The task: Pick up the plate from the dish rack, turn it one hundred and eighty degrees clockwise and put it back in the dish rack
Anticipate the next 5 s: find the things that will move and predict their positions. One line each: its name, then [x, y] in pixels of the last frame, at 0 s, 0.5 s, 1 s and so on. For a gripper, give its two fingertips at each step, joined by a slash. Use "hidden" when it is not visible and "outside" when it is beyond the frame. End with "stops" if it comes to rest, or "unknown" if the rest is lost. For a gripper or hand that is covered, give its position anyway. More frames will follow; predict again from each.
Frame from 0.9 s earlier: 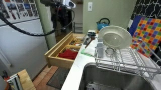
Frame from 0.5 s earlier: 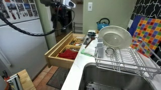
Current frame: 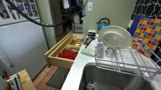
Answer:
cream plate with patterned face: [115, 38] [115, 38] [115, 38] [115, 38] [115, 38] [115, 38] [116, 38] [117, 33] [119, 29] [118, 26] [115, 23]
gripper: [81, 24]/[73, 23] [93, 20]/[85, 20] [100, 20]/[94, 20] [109, 27]/[105, 24] [111, 31]/[111, 26] [112, 34]/[113, 30] [114, 33]/[114, 32] [115, 33]/[115, 32] [117, 26]/[117, 25] [116, 23]/[116, 23] [109, 18]/[110, 18]

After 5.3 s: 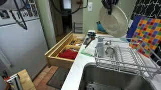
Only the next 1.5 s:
cream plate with patterned face: [114, 21] [112, 20] [110, 20] [110, 19]
gripper: [110, 14]/[111, 14] [109, 15]/[110, 15] [106, 13]/[108, 13] [107, 12]/[109, 12]

